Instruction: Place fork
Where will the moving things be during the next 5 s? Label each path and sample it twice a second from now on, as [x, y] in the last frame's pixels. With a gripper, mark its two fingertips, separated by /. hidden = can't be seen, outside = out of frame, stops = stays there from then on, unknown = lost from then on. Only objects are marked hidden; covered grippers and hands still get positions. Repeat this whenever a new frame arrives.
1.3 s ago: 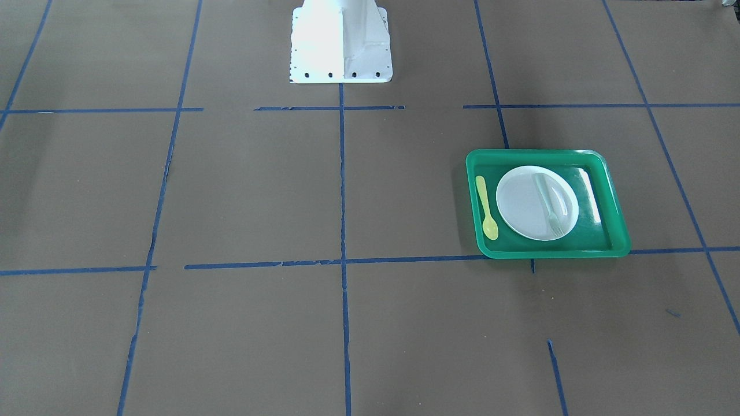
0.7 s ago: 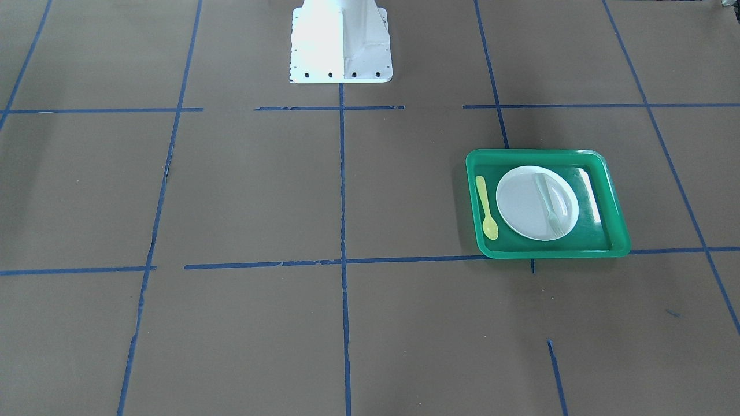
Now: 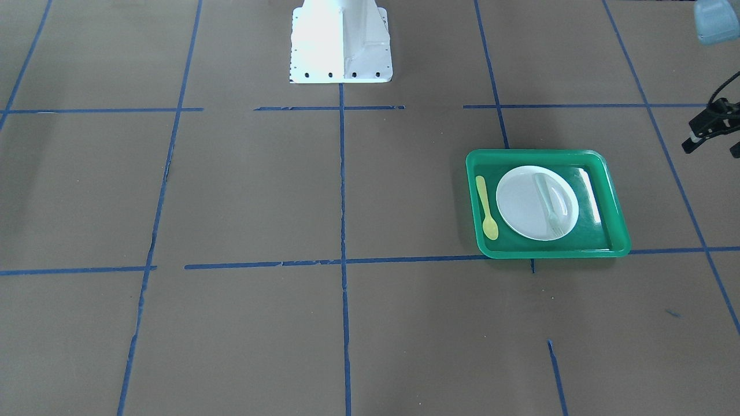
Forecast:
pale green plastic fork: [547, 201] [547, 201] [547, 201] [547, 201] [547, 201] [547, 201] [547, 201] [547, 203] [558, 201] [575, 197] [586, 202]
robot's left gripper: [733, 155]/[689, 150] [661, 166]/[619, 158] [602, 189]/[562, 186] [578, 200]/[542, 198] [563, 203]/[533, 202] [556, 204]/[535, 204] [554, 204]/[535, 203] [548, 204]/[540, 204] [550, 199]/[544, 199] [582, 193]/[575, 192] [602, 198]/[595, 198]

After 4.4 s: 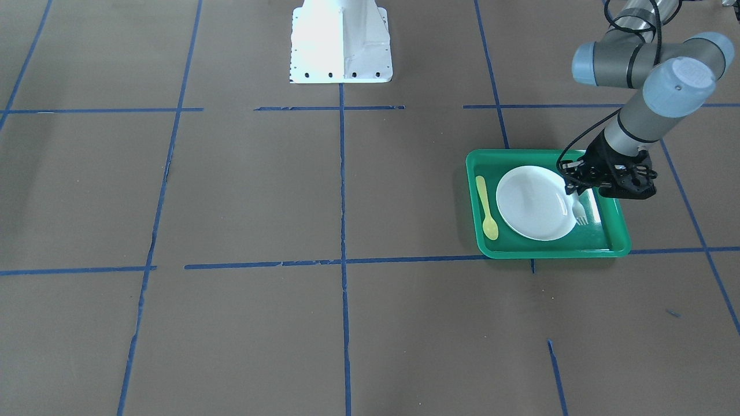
pale green plastic fork: [573, 196] [585, 201] [596, 206] [601, 210] [597, 211] stops
robot's left gripper: [576, 193]/[569, 192] [602, 196]/[595, 196] [602, 207]/[596, 206] [600, 207]/[593, 207] [597, 207]/[591, 207] [600, 206]/[588, 205] [612, 198]/[575, 194] [688, 198]/[641, 190] outside outside outside

